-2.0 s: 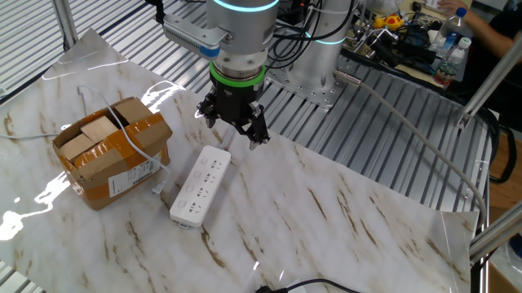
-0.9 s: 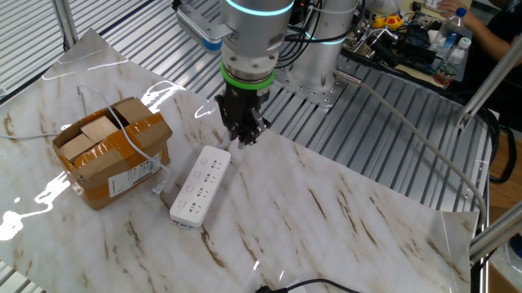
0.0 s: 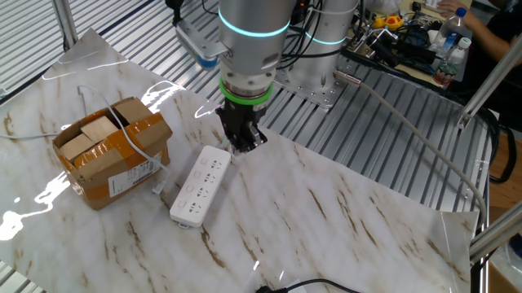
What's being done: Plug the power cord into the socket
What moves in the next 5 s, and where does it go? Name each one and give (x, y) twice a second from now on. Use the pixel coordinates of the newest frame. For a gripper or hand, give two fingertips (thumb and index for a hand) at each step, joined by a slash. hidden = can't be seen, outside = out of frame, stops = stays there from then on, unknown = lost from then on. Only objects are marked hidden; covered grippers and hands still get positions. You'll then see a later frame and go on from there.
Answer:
gripper: (236, 154)/(236, 154) (230, 157)/(230, 157) (230, 157)/(230, 157) (230, 157)/(230, 157) (228, 158)/(228, 158) (195, 178)/(195, 178) (193, 183)/(191, 181) (187, 200)/(181, 193) (177, 200)/(171, 194) (168, 199)/(162, 193) (160, 198)/(153, 193)

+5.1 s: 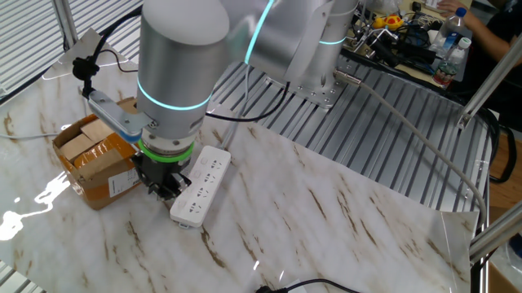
gripper: (160, 198)/(153, 193) (160, 196)/(154, 190) (164, 193)/(157, 187) (165, 196)/(152, 185) (169, 194)/(155, 183) (168, 197)/(156, 185) (172, 197)/(161, 184) (176, 191)/(169, 175) (182, 170)/(179, 158) stops

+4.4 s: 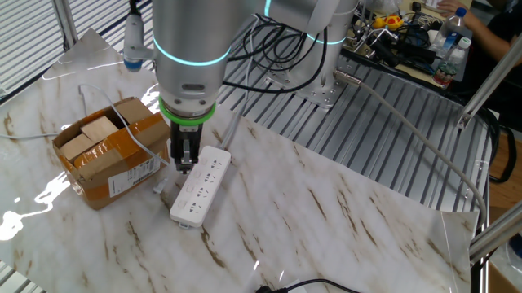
human hand: (440, 15)/(437, 7) (441, 14)/(438, 6) (442, 14)/(439, 6) (442, 14)/(440, 6) (442, 14)/(440, 6) (442, 14)/(440, 6) (446, 13)/(443, 6) (452, 11)/(450, 6) (446, 11)/(443, 5) (444, 12)/(440, 5) (442, 13)/(439, 6)
gripper: (182, 168)/(181, 157) (182, 168)/(183, 154) (182, 164)/(183, 156) (181, 165)/(182, 157) (181, 165)/(182, 157) (178, 169)/(184, 154) (174, 159)/(181, 144) (175, 161)/(183, 148) (176, 168)/(184, 155) (173, 172)/(182, 159) (169, 180)/(177, 167)

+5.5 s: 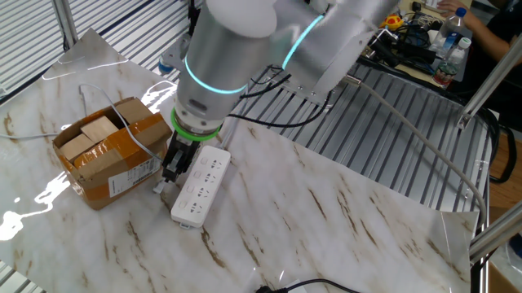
gripper: (168, 178)/(176, 165) (173, 158)/(182, 144) (175, 148)/(184, 134) (172, 152)/(181, 138) (173, 166)/(181, 152) (173, 181)/(180, 167) (183, 171)/(189, 155) (183, 132)/(189, 116) (182, 151)/(187, 134) (188, 183)/(192, 168) (188, 187)/(192, 173)

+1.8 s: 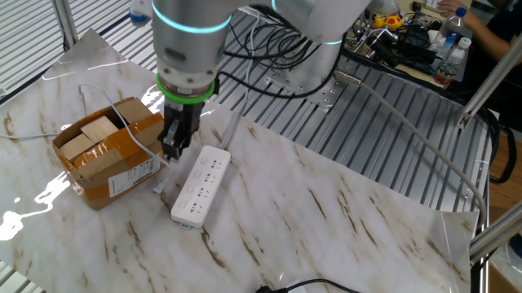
gripper: (173, 157)/(182, 143) (172, 173)/(180, 159) (177, 181)/(183, 167) (183, 156)/(188, 141) (183, 130)/(189, 114) (184, 168)/(188, 152) (188, 187)/(192, 172) (187, 188)/(191, 173) (185, 190)/(188, 175) (182, 193)/(183, 178) (177, 198)/(175, 183)

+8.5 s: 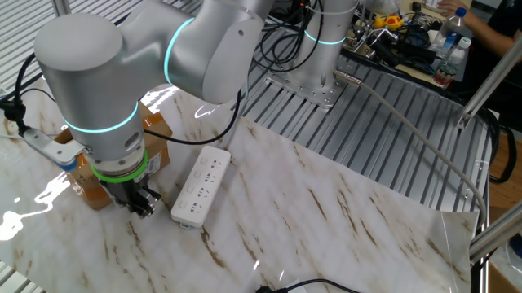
human hand: (440, 15)/(437, 7) (440, 15)/(437, 7) (440, 15)/(437, 7) (440, 15)/(437, 7) (440, 15)/(437, 7) (442, 12)/(439, 5) (447, 8)/(444, 2) (452, 8)/(448, 3) (451, 11)/(449, 6) (448, 11)/(445, 5) (445, 11)/(441, 5)
gripper: (144, 215)/(136, 211) (179, 186)/(173, 180) (215, 158)/(210, 152) (226, 151)/(221, 145) (226, 151)/(222, 145) (227, 150)/(223, 144) (228, 151)/(223, 145) (232, 146)/(227, 142) (234, 141)/(234, 141) (244, 137)/(244, 137) (249, 134)/(249, 134)

